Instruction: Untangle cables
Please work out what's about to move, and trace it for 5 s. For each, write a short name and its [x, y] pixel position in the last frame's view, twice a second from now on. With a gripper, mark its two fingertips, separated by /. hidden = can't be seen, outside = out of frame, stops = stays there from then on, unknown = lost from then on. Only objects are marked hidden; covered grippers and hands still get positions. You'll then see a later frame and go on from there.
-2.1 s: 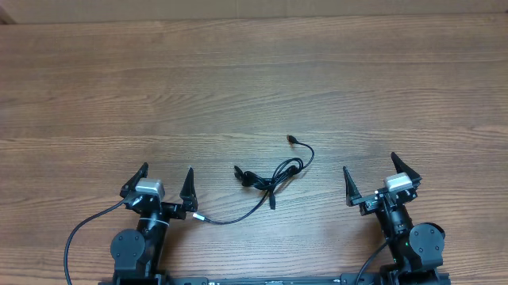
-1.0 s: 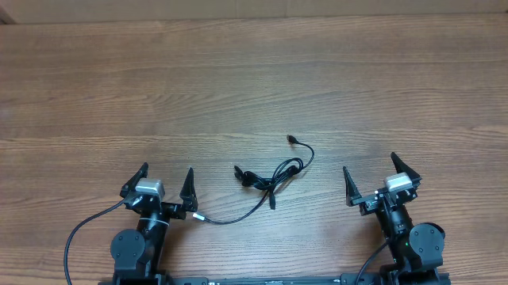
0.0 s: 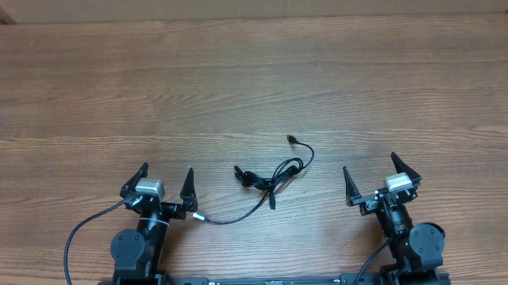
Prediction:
robot's left gripper: [149, 164]/[190, 169] [149, 164]/[190, 169] [149, 164]/[190, 169] [149, 164]/[190, 169] [149, 164]/[190, 169] [165, 168]/[203, 179] [162, 171]/[202, 182] [173, 159]/[212, 169] [225, 166]/[254, 192] [227, 161]/[254, 188] [237, 151]/[254, 185]

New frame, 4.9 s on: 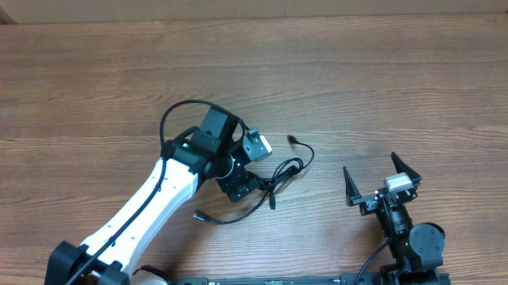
robot's left gripper: [235, 152]/[254, 185] [245, 165]/[256, 199] [256, 153]/[262, 186] [256, 167]/[257, 199] [256, 169]/[256, 200] [253, 183]/[253, 207] [258, 179]/[258, 199] [259, 182]/[258, 196] [259, 189]/[259, 190] [262, 190]/[262, 190] [267, 189]/[267, 189]

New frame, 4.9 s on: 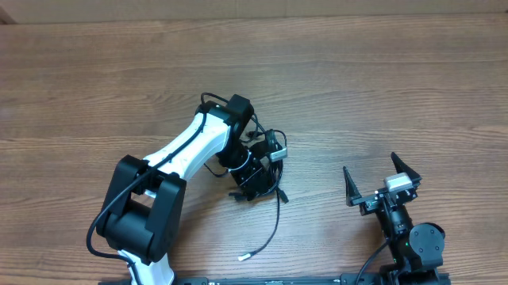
tangled black cable bundle: [266, 179] [277, 159] [292, 136] [321, 145] [332, 154] [346, 158] [355, 167] [357, 167] [338, 145] [336, 141] [351, 156]
robot's left gripper: [266, 190]/[266, 190] [275, 170]/[275, 170] [289, 147]/[289, 147] [316, 164]/[316, 165] [323, 170]/[323, 170] [339, 180]/[339, 181] [346, 190]/[347, 190] [346, 188]/[346, 189] [329, 161]/[329, 161] [327, 160]/[327, 160] [346, 183]/[346, 183]
robot's right gripper: [347, 167]/[389, 154] [350, 164]/[394, 152] [357, 170]/[393, 166] [354, 159]/[388, 159] [345, 172]/[368, 173] [344, 174]/[362, 174] [349, 176]/[356, 176] [356, 177]/[356, 177] [355, 185]/[355, 185] [345, 185]/[364, 184] [351, 180]/[377, 183]

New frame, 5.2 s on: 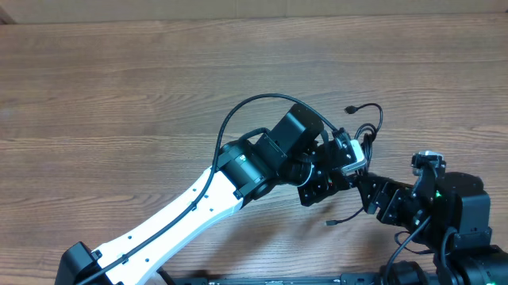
tangled black cable bundle: [356, 162] [368, 175] [370, 174] [360, 177] [351, 190] [347, 187] [344, 184] [338, 188] [334, 194] [338, 201] [344, 212]
robot's left gripper: [347, 184]/[347, 184] [354, 193]/[354, 194] [360, 188]/[360, 188] [350, 175]/[351, 175] [351, 171]/[351, 171] [350, 172]/[350, 172] [340, 168]/[340, 168] [331, 189]/[331, 190] [330, 192]/[330, 192] [334, 199]/[334, 199] [348, 216]/[348, 216]
robot's right gripper: [359, 179]/[386, 185] [367, 178]/[394, 188] [377, 180]/[403, 192] [380, 181]/[403, 192] [384, 183]/[402, 192] [380, 181]/[410, 195] [378, 179]/[412, 196] [369, 174]/[404, 190] [352, 171]/[381, 181] [346, 173]/[373, 180] [348, 174]/[369, 179]

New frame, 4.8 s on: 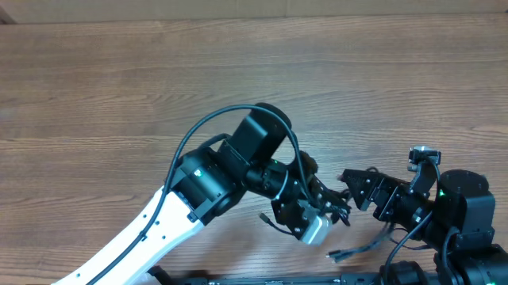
tangled black cable bundle: [344, 209] [344, 217] [341, 203] [338, 196] [330, 192] [320, 185] [313, 177] [315, 167] [317, 157] [315, 151] [314, 152]
robot's left gripper: [344, 208]/[344, 209] [350, 216]/[350, 216] [336, 208]/[336, 208] [321, 195]/[320, 195] [306, 182]/[306, 182] [307, 171]/[307, 172] [311, 166]/[311, 166] [319, 153]/[319, 154] [324, 140]/[324, 140] [310, 121]/[311, 122] [314, 127]/[314, 127]
robot's right gripper: [346, 173]/[371, 180] [353, 176]/[358, 177] [356, 178]/[356, 178] [357, 185]/[357, 185] [358, 187]/[358, 187] [350, 185]/[368, 190] [344, 183]/[373, 191] [336, 184]/[363, 188] [332, 186]/[359, 187] [322, 191]/[344, 184] [314, 179]/[329, 158]

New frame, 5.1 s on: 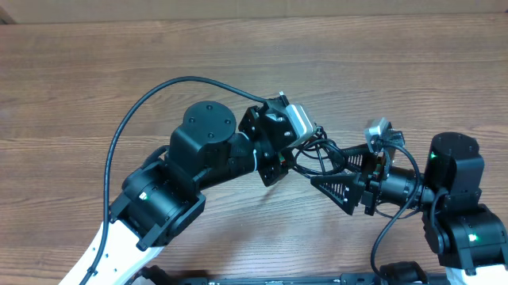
tangled black cable bundle: [315, 154] [314, 166] [312, 165] [328, 151] [334, 134] [323, 133] [317, 139] [311, 145] [310, 154] [309, 162] [303, 157]
robot's left gripper: [315, 129]/[315, 129] [329, 134]/[329, 134] [296, 105]/[324, 150] [276, 107]/[304, 149] [290, 132]/[300, 183] [297, 124]/[304, 177] [307, 121]/[312, 173] [310, 148]/[310, 149] [304, 157]/[304, 157] [295, 171]/[295, 172] [280, 162]/[280, 162]
robot's right gripper: [313, 179]/[328, 156] [319, 170]/[319, 170] [322, 168]/[322, 168] [336, 142]/[336, 142] [340, 126]/[340, 126] [333, 120]/[333, 120] [329, 126]/[329, 126] [329, 127]/[329, 127] [344, 109]/[339, 122] [362, 94]/[365, 120] [339, 131]/[375, 127]

